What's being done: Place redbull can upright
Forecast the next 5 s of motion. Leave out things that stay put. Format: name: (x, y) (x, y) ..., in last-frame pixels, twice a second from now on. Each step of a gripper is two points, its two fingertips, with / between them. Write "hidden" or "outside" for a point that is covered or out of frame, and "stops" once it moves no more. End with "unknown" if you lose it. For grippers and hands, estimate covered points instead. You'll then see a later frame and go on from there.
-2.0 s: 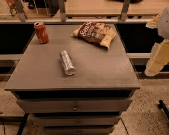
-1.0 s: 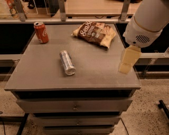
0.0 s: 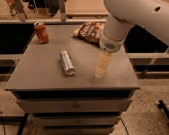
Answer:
robot gripper with yellow fingers: (98, 76)/(103, 41) (89, 71)/(97, 40) (72, 63)/(90, 40) (68, 62)/(90, 41) (64, 62)/(93, 44) (54, 67)/(86, 47) (49, 72)/(81, 53) (49, 71)/(82, 55) (50, 68)/(83, 54) (52, 66)/(82, 53) (55, 66)/(75, 56)

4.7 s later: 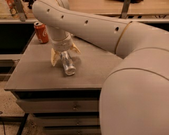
silver redbull can: (67, 63) (66, 64) (67, 64) (69, 63) (73, 59) (77, 56) (78, 54) (80, 52) (86, 49) (91, 46) (91, 46)
robot gripper with yellow fingers: (54, 66)/(81, 54) (55, 65)/(72, 58) (58, 64)/(70, 58) (61, 62)/(72, 57) (65, 57)/(75, 53) (67, 53)/(79, 48) (69, 51)/(80, 47) (70, 49)/(81, 44) (75, 45)/(86, 41) (81, 41)/(90, 37) (82, 39)/(88, 36)

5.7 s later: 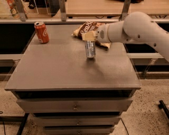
silver redbull can: (90, 45) (92, 45) (92, 42) (93, 36) (91, 33) (95, 33) (101, 33) (108, 32) (114, 32) (117, 34) (116, 35)
robot gripper with yellow fingers: (83, 37)/(86, 34) (84, 39)/(87, 35) (83, 36)/(86, 32) (84, 29)/(87, 25) (82, 26)/(85, 23) (87, 26)/(90, 23) (94, 25)/(98, 22) (101, 24)/(107, 21) (107, 25)/(114, 22) (111, 27)/(118, 23) (110, 29)/(117, 25)

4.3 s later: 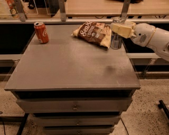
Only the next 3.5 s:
silver redbull can: (118, 33) (117, 35) (118, 39) (119, 44) (119, 46) (119, 47) (122, 49) (125, 50)
robot gripper with yellow fingers: (111, 26)/(118, 22) (110, 28)/(117, 24) (112, 34)/(119, 29) (114, 39)/(121, 34) (115, 43)/(122, 36) (114, 45)/(120, 37) (114, 49)/(119, 35) (115, 52)/(119, 31)

